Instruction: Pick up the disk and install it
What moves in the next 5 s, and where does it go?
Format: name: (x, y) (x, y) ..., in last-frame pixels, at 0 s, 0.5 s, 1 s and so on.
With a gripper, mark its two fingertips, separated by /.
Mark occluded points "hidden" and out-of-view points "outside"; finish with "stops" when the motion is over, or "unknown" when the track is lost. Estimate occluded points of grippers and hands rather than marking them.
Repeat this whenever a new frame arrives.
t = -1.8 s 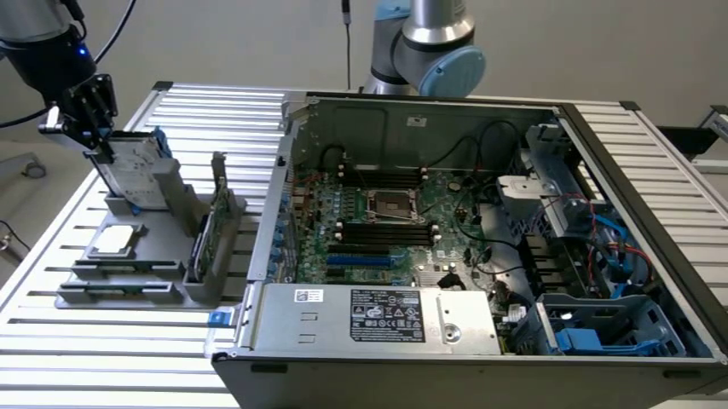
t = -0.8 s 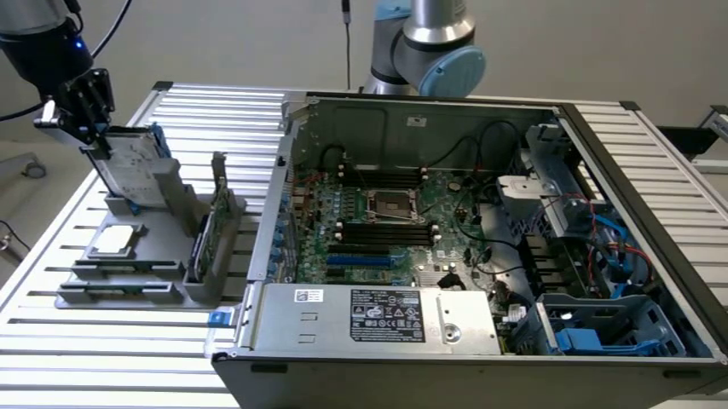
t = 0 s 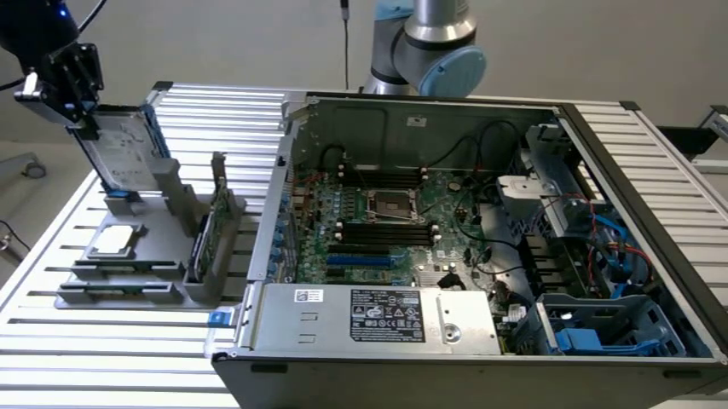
hard disk in blue caddy: (133, 152) (130, 139) (126, 125) (123, 111) (132, 97) (142, 82) (152, 66) (168, 50) (186, 40) (205, 34) (225, 37)
gripper: (102, 131)/(95, 142) (96, 118)/(88, 128) (92, 104)/(84, 114) (98, 89)/(91, 99) (108, 74)/(100, 84) (118, 57)/(111, 67) (130, 39)/(123, 48) (143, 19)/(136, 29) (158, 3)/(151, 13) (178, 5)/(172, 14) (198, 8)/(193, 18)

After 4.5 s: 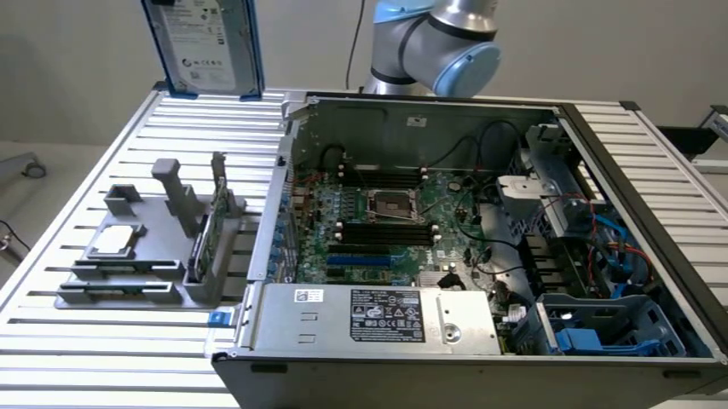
hard disk in blue caddy: (205, 34) (225, 37) (245, 40) (264, 43) (285, 46) (307, 50) (330, 53) (352, 57) (371, 63) (390, 69) (408, 75)
gripper: (178, 5)/(172, 14) (198, 8)/(193, 18) (219, 11)/(215, 21) (240, 15)/(236, 25) (261, 19)/(258, 29) (283, 22)/(281, 33) (305, 26)/(304, 37) (327, 30)/(327, 41) (349, 35)/(350, 46) (366, 42)/(368, 54) (381, 50)/(383, 63)

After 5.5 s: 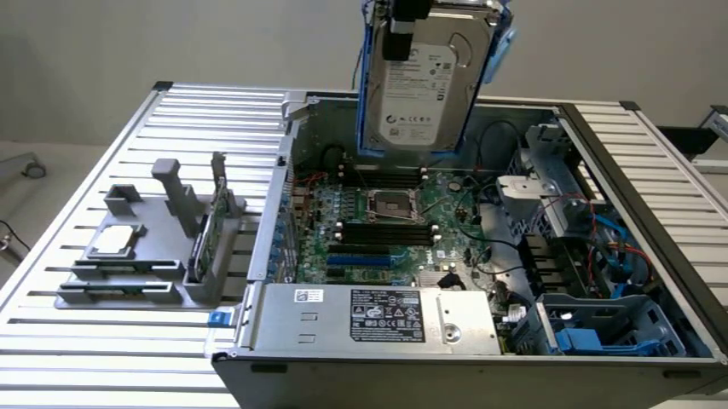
hard disk in blue caddy: (428, 82) (445, 90) (463, 100) (482, 111) (503, 123) (524, 135) (545, 147) (568, 160) (591, 174) (617, 193) (638, 211)
gripper: (396, 59)/(399, 73) (412, 69)/(416, 83) (429, 79)/(434, 94) (447, 90)/(453, 106) (466, 101)/(473, 118) (486, 113)/(495, 131) (507, 125)/(517, 145) (530, 139)/(541, 160) (554, 153)/(567, 176) (578, 170)/(592, 195) (601, 187)/(617, 212)

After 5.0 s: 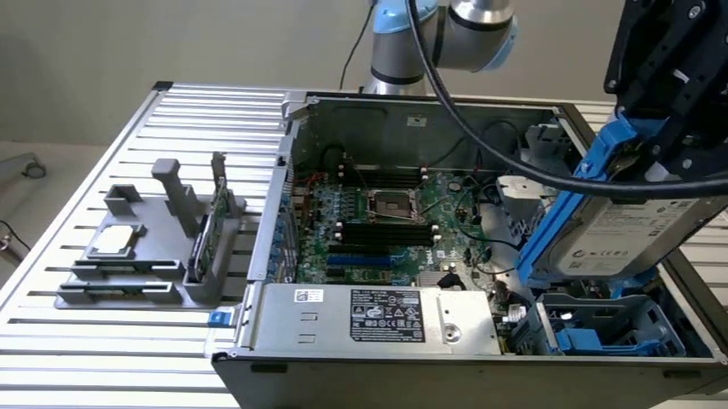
hard disk in blue caddy: (638, 211) (653, 222) (662, 231) (661, 238) (660, 246) (654, 253) (651, 257) (650, 260) (646, 264) (643, 267) (639, 268)
gripper: (601, 187)/(617, 212) (625, 197)/(642, 222) (631, 205)/(648, 230) (631, 214)/(648, 238) (634, 221)/(650, 246) (629, 229)/(644, 253) (625, 233)/(640, 257) (625, 237)/(640, 261) (623, 242)/(638, 266) (619, 246)/(633, 271) (616, 248)/(631, 273)

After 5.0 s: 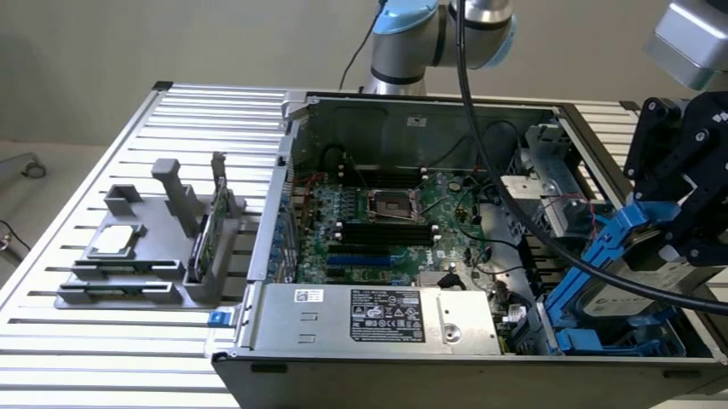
hard disk in blue caddy: (639, 268) (641, 265) (642, 264) (642, 266) (640, 269) (638, 272) (636, 273) (635, 275) (634, 276) (616, 293) (598, 311)

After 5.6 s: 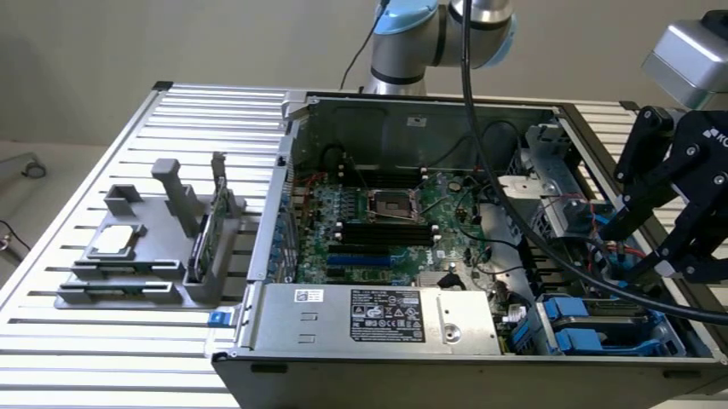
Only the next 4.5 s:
gripper: (605, 247)/(627, 285) (607, 251)/(624, 281) (612, 261)/(618, 271) (612, 261)/(618, 271) (612, 261)/(618, 271) (610, 263)/(616, 273) (606, 262)/(615, 280) (603, 265)/(609, 283) (599, 269)/(604, 287) (595, 273)/(598, 290)

